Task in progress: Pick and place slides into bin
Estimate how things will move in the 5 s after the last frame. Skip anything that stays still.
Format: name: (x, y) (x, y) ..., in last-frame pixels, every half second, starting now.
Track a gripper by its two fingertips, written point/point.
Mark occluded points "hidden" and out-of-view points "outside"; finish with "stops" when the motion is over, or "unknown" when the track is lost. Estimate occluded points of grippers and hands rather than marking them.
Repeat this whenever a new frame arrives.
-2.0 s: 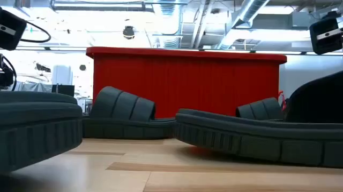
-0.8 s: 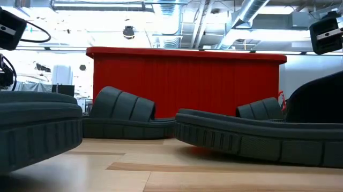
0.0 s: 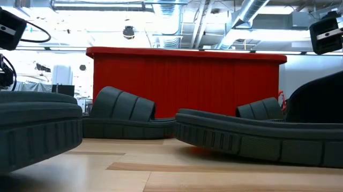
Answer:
robot's left gripper: outside outside outside outside outside outside outside outside (10, 1)/outside outside outside

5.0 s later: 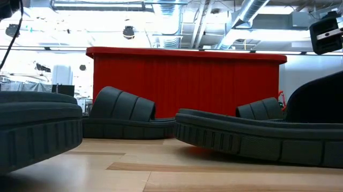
black slide sandal: (33, 130) (33, 130) (33, 130) (30, 94) hidden hidden hidden hidden hidden hidden hidden

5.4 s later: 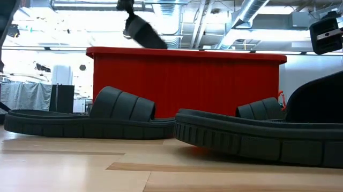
robot's left gripper: (132, 17)/(132, 17) (140, 42)/(140, 42) (138, 52)/(138, 52) (134, 60)/(134, 60) (138, 70)/(138, 70) (140, 71)/(139, 72) (139, 73)/(138, 74) (142, 74)/(141, 75) (144, 73)/(141, 75) (143, 70)/(140, 73) (141, 34)/(141, 36)

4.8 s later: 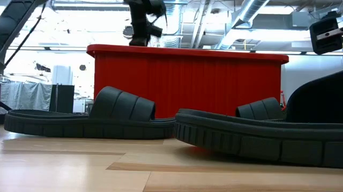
robot's left gripper: (144, 55)/(142, 58) (136, 5)/(138, 5) outside outside outside outside outside outside outside outside outside
robot's right gripper: outside outside outside outside outside (293, 1)/(293, 1) outside (300, 34)/(300, 34) (324, 60)/(324, 60) (290, 82)/(290, 82) (277, 84)/(277, 84)

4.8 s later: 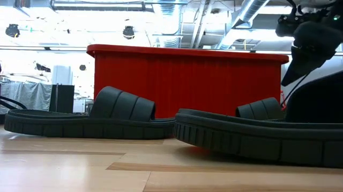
black slide sandal: (273, 121) (273, 121) (273, 121) (273, 121) (273, 121) (273, 121) (273, 121) (272, 121) (270, 119) (267, 116) (267, 111)
robot's right gripper: (282, 85)/(282, 85) (269, 89)/(269, 89) (269, 95)/(268, 95) (277, 101)/(272, 97) (277, 100)/(266, 94) (272, 98)/(261, 92) (273, 102)/(262, 95) (266, 103)/(255, 96) (265, 120)/(253, 112) (249, 111)/(249, 111) (251, 108)/(251, 108)

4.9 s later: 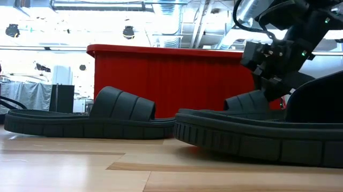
black slide sandal: (266, 114) (269, 100) (271, 66) (258, 27) (239, 9) (232, 7) (229, 5) (227, 3) stops
robot's left gripper: outside outside outside outside outside outside outside outside outside (178, 2)/outside (185, 7)/outside
robot's right gripper: (251, 110)/(251, 110) (252, 95)/(251, 95) (253, 65)/(253, 65) (247, 22)/(247, 22) (234, 4)/(234, 4) (230, 5)/(230, 5) (229, 1)/(229, 1) outside stops

